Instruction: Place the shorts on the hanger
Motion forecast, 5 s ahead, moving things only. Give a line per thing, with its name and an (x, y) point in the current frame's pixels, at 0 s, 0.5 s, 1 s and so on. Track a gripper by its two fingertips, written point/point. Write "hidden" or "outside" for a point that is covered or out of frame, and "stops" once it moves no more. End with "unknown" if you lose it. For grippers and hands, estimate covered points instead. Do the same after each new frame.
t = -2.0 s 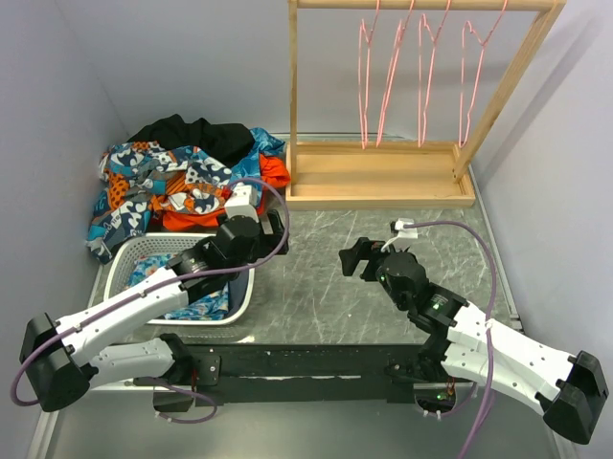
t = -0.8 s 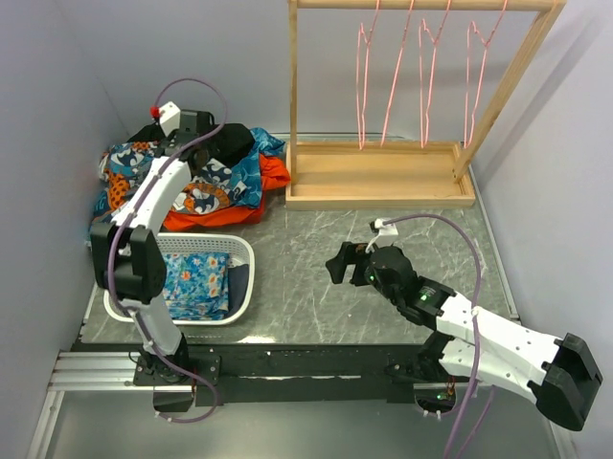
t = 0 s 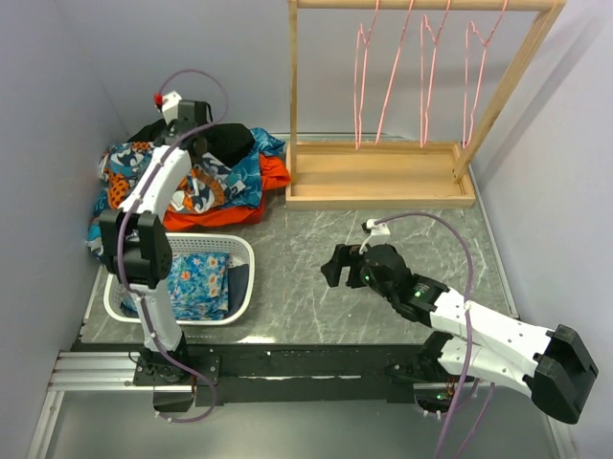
blue and orange patterned shorts: (160, 189) (169, 145) (220, 155) (285, 253) (286, 279) (313, 295) (314, 292) (314, 292) (318, 289) (332, 287) (335, 286)
robot's left gripper: (193, 150)/(193, 150) (144, 50)/(144, 50) (130, 20)/(130, 20) (277, 179)/(277, 179) (306, 209)/(306, 209) (342, 273)/(367, 284) (267, 226)/(286, 221) (246, 235)/(264, 229) (265, 218)/(283, 213) (283, 200)/(293, 198) (277, 222)/(290, 220)
robot's right gripper: (323, 267)/(351, 264) (316, 254)/(343, 251) (314, 250)/(341, 245) (342, 248)/(367, 247) (356, 256)/(381, 260) (370, 246)/(395, 251) (326, 252)/(354, 254) (287, 246)/(313, 244) (336, 240)/(336, 240) (361, 224)/(361, 224) (367, 222)/(367, 222)

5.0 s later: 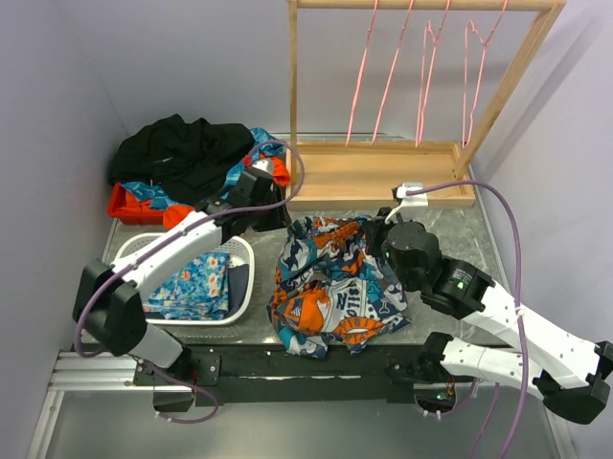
blue and orange patterned shorts: (335, 286) (338, 286) (340, 264) (341, 214) (331, 244) stops
pink wire hanger: (477, 74) (477, 74) (477, 73) (476, 73) (478, 74) (477, 74) (478, 74) (480, 74) (489, 74) (482, 70) (467, 121)
robot's left gripper: (277, 224)/(290, 222) (290, 235)/(301, 234) (287, 188)/(287, 188) (264, 176)/(264, 176) (286, 232)/(286, 232) (290, 225)/(290, 225) (287, 225)/(287, 225) (287, 227)/(287, 227) (287, 227)/(287, 227) (287, 227)/(287, 227) (282, 227)/(282, 227)
robot's right gripper: (367, 222)/(367, 222) (371, 225)/(371, 225) (392, 211)/(392, 211) (395, 203)/(398, 204) (382, 197)/(404, 200) (478, 68)/(503, 83) (473, 79)/(491, 89) (471, 91)/(478, 94) (477, 90)/(477, 90) (473, 77)/(473, 77) (459, 122)/(459, 122)

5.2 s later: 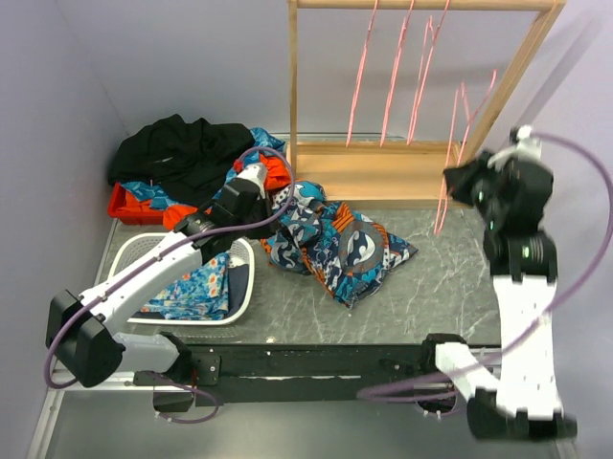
pink wire hanger: (460, 153) (418, 213) (382, 244) (351, 271) (352, 266) (350, 264) (341, 264) (330, 262) (316, 263) stops
robot's left gripper: (279, 225)/(279, 225) (284, 220)/(284, 220) (280, 214)/(280, 214) (281, 215)/(281, 215) (280, 220)/(280, 220) (271, 219)/(271, 219) (274, 218)/(274, 218) (296, 229)/(298, 230) (273, 228)/(287, 234) (298, 235)/(319, 249) (312, 233)/(313, 234)
robot's right gripper: (448, 171)/(448, 171) (389, 274)/(389, 274) (375, 297)/(375, 297) (364, 293)/(364, 293) (357, 290)/(357, 290) (364, 282)/(364, 282) (351, 288)/(351, 288) (330, 288)/(330, 288) (320, 282)/(320, 282) stops

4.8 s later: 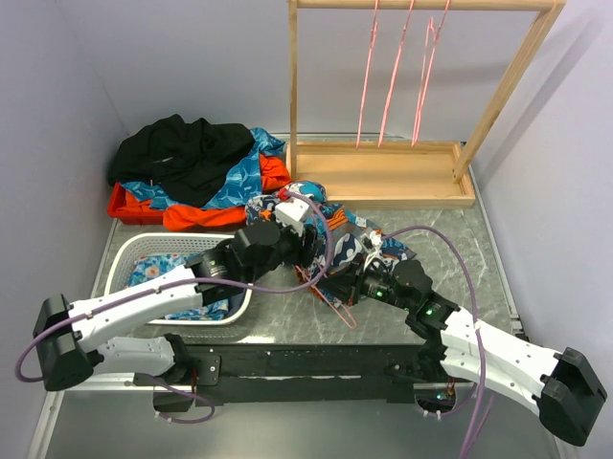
blue and orange patterned shorts: (329, 240) (326, 241) (326, 241) (327, 241) (327, 241) (327, 241) (318, 236) (310, 232) (309, 232) (313, 237) (321, 244)
pink wire hanger: (312, 263) (311, 263) (305, 264) (304, 264) (304, 264) (303, 264) (305, 253) (306, 240) (307, 237) (310, 230) (313, 215)
robot's left gripper: (304, 228)/(322, 240) (304, 225)/(304, 226) (291, 221)/(291, 222) (290, 220)/(291, 220) (288, 219)/(289, 220) (288, 219)/(288, 219) (279, 203)/(280, 203) (273, 196)/(273, 196) (269, 194)/(270, 194) (274, 192)/(275, 192) (297, 181)/(298, 181)
robot's right gripper: (317, 282)/(317, 282) (326, 266)/(340, 258) (334, 273)/(351, 274) (318, 294)/(337, 292) (314, 292)/(336, 289) (321, 296)/(331, 294) (340, 275)/(341, 275) (352, 275)/(352, 275) (361, 272)/(362, 272) (358, 264)/(359, 264) (341, 227)/(341, 227)

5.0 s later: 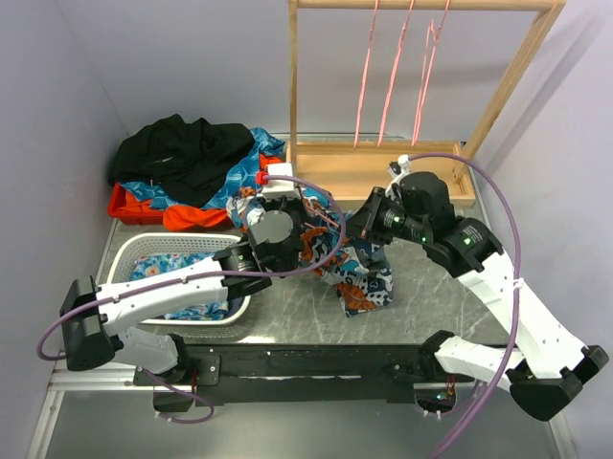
blue and orange patterned shorts: (320, 244) (329, 243) (331, 263) (332, 267) (334, 271) (344, 271) (368, 252) (390, 225) (421, 175) (438, 140) (441, 133)
pink wire hanger: (312, 215) (318, 212) (330, 235) (335, 239) (339, 241) (359, 237) (398, 229) (440, 191) (467, 119) (480, 79) (476, 70)
robot's left gripper: (296, 181)/(297, 181) (317, 166)/(318, 166) (341, 197)/(342, 198) (343, 205)/(344, 206) (348, 208)/(349, 209) (327, 191)/(366, 208) (292, 179)/(334, 192) (280, 197)/(320, 210) (264, 228)/(301, 242) (270, 236)/(305, 248) (274, 237)/(308, 250)
robot's right gripper: (341, 228)/(341, 228) (368, 221)/(388, 215) (372, 259)/(390, 249) (350, 273)/(368, 262) (357, 277)/(357, 277) (372, 274)/(372, 274) (396, 262)/(396, 262) (428, 225)/(428, 225) (451, 148)/(451, 148) (468, 123)/(468, 123) (467, 102)/(467, 102)

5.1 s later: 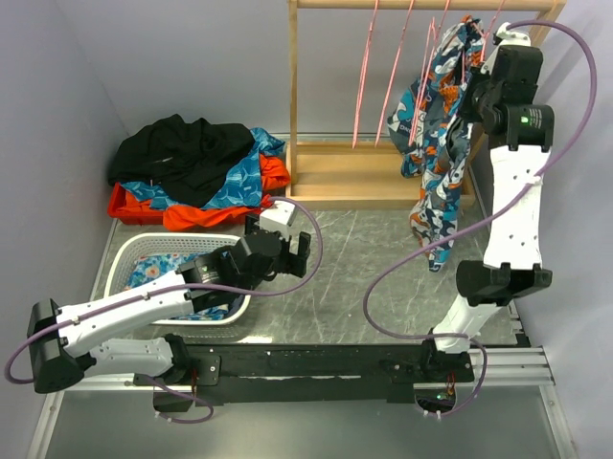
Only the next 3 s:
robot's right gripper: (465, 104)/(465, 104) (465, 103)/(465, 103) (471, 101)/(471, 101) (469, 104)/(469, 104) (457, 105)/(479, 114) (446, 129)/(479, 143) (329, 245)/(359, 241)

